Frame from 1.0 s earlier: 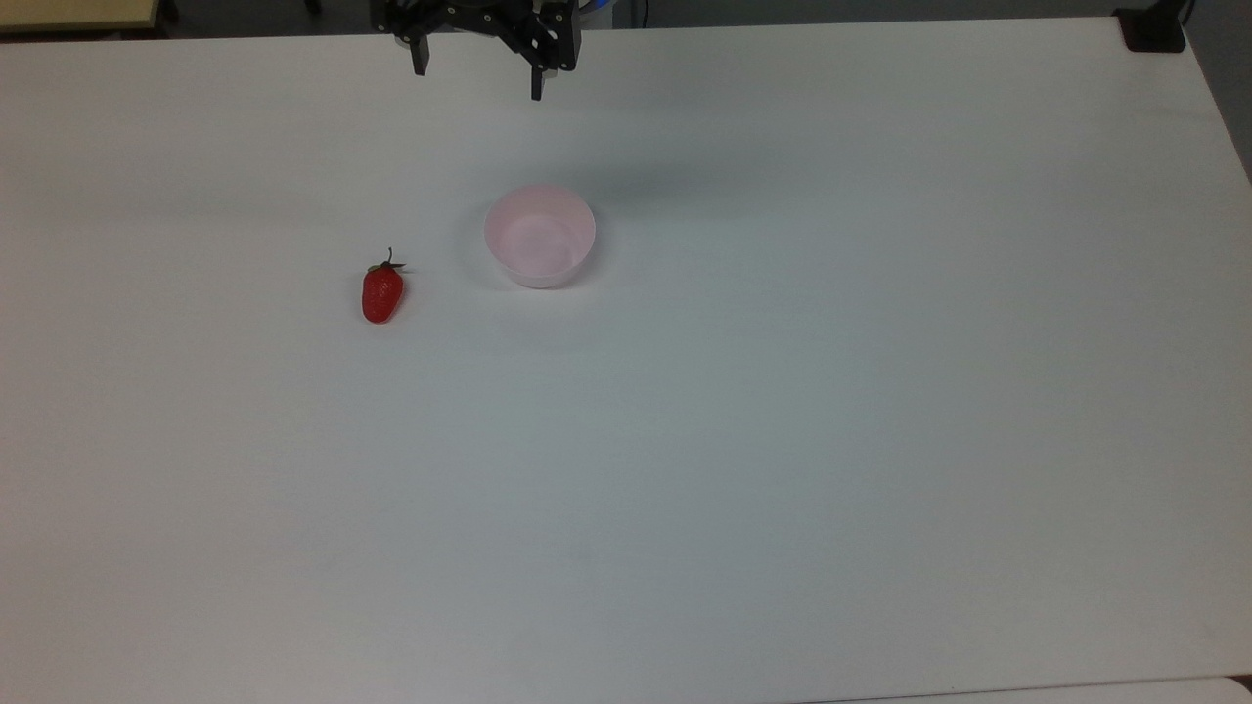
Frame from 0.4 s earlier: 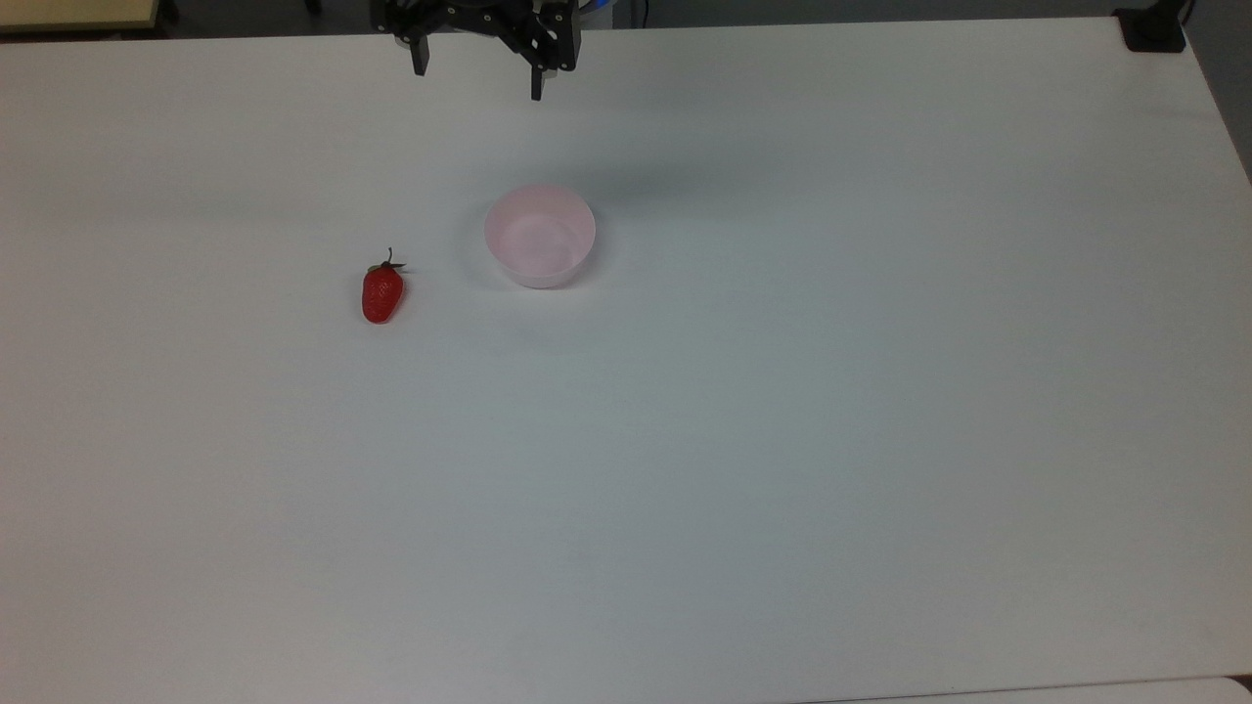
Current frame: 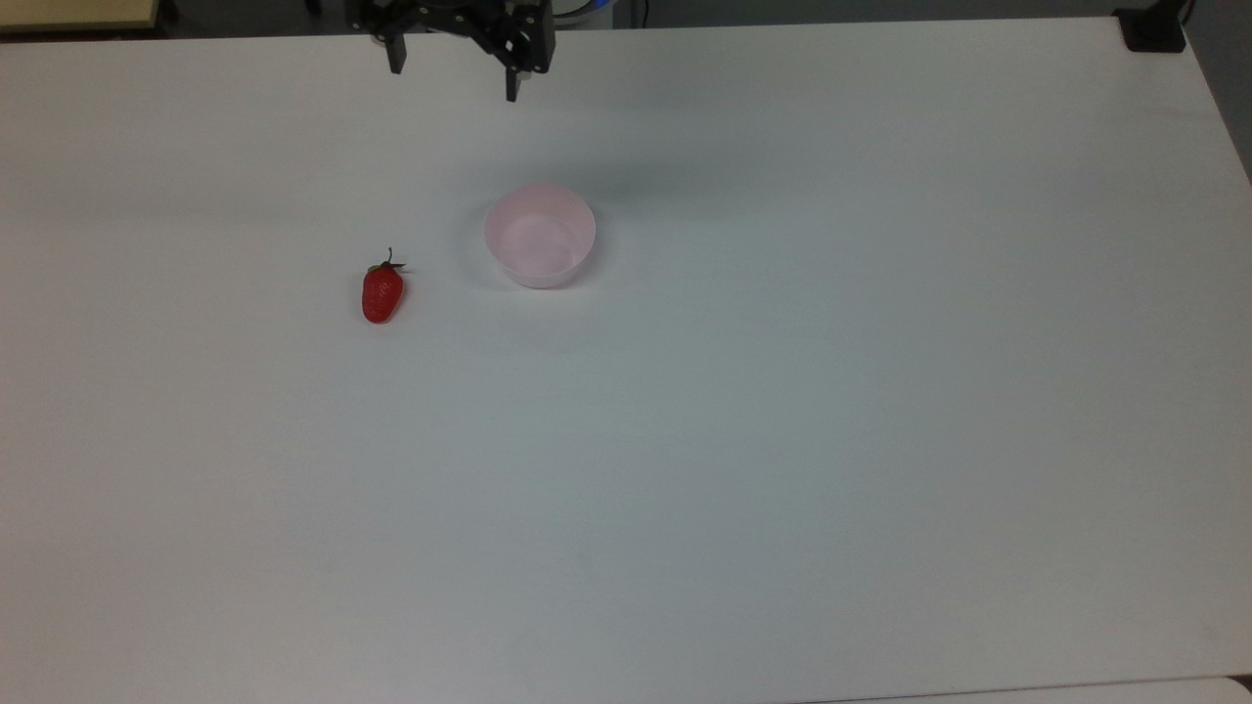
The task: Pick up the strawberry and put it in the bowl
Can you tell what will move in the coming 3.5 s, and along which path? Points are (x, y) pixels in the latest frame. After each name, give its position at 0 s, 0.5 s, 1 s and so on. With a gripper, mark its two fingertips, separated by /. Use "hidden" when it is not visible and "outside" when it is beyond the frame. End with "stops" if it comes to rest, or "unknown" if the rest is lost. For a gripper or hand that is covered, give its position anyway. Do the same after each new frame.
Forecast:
red strawberry: (383, 291) (383, 291) (384, 292) (397, 303) (390, 293) (398, 234) (504, 203) (549, 253)
gripper: (403, 68)/(505, 90) (335, 125)/(428, 155) (353, 251)/(429, 277) (379, 302)/(431, 320) (384, 306)/(419, 319) (384, 241)/(422, 251) (492, 206)/(534, 212) (518, 197)/(600, 209)

